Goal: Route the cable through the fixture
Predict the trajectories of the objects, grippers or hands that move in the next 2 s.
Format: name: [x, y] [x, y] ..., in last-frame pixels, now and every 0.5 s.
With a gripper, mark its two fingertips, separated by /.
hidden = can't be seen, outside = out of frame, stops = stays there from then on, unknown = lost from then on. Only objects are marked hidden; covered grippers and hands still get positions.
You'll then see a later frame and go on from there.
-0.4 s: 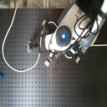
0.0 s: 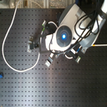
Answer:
robot's right gripper: [60, 44]/[61, 44] [60, 46]/[61, 45] [60, 48]/[61, 47] [60, 48]/[61, 48] [58, 45]/[59, 45]

